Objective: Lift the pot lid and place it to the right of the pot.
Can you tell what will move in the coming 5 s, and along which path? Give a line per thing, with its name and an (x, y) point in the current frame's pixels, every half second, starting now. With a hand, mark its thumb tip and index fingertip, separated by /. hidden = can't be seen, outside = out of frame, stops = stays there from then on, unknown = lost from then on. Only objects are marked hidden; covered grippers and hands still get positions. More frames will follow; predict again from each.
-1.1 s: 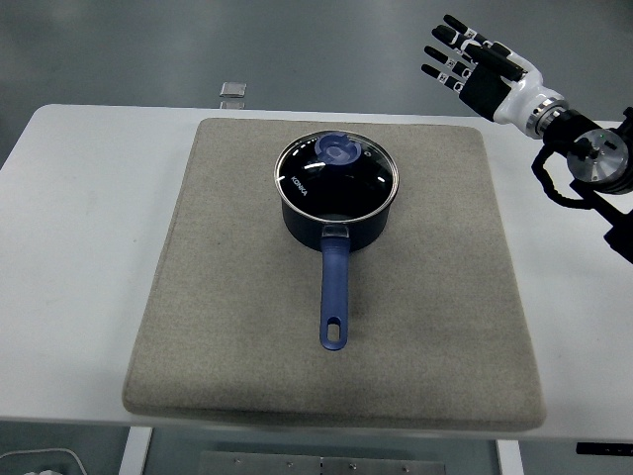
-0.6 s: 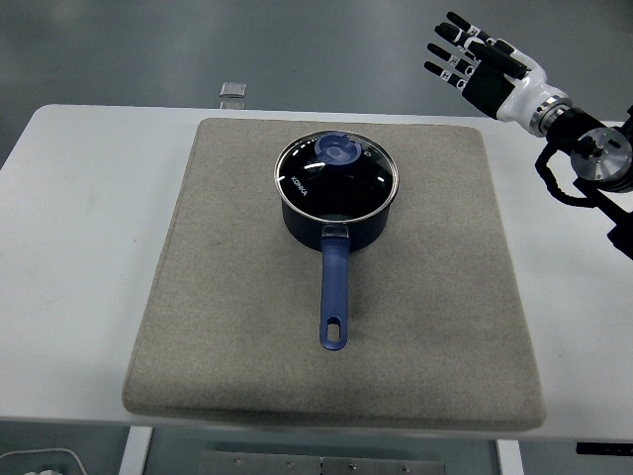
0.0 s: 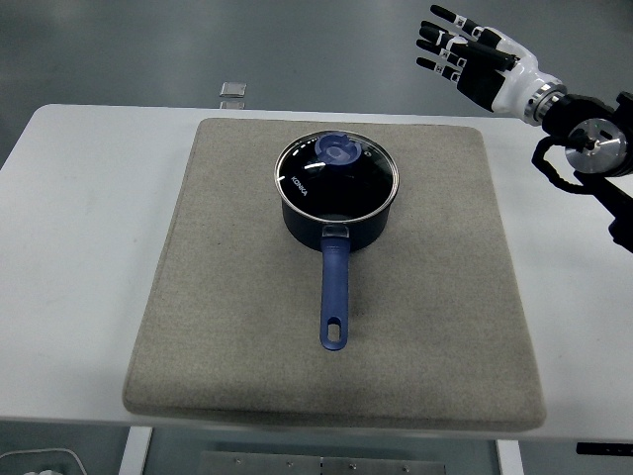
glass pot lid with blue knob: (336, 176) (336, 176) (336, 176) (336, 176) (336, 176) (336, 176) (336, 176) (336, 176) (336, 176) (342, 164) (375, 147)
black and white robot hand: (421, 31)/(431, 8) (406, 26)/(417, 0) (376, 54)/(378, 7) (354, 109)/(336, 48) (362, 149)/(324, 95) (362, 166)/(315, 123) (357, 170)/(312, 132) (353, 171)/(311, 138) (352, 170)/(313, 141) (358, 158)/(318, 128) (386, 141)/(350, 110)

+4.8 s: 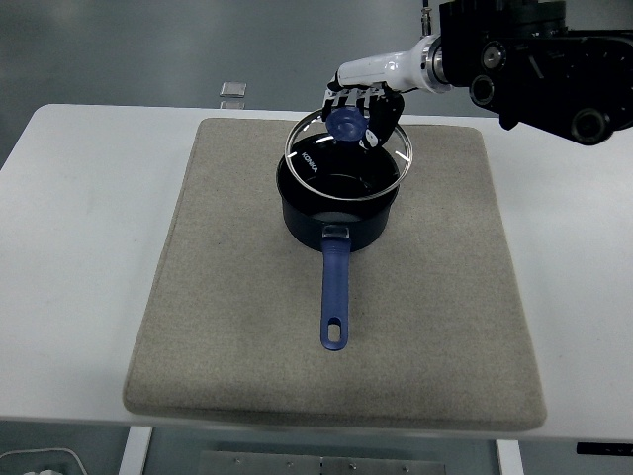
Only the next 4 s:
glass pot lid with blue knob: (348, 153) (411, 139) (466, 155) (462, 178) (456, 193) stops
black and white robot hand: (363, 147)/(323, 117) (417, 133)/(386, 101) (469, 149)/(446, 120) (466, 171)/(443, 143) (465, 184)/(440, 143) (435, 162)/(417, 111) (397, 112)/(395, 62) (387, 74)/(394, 39) (389, 58)/(399, 33)

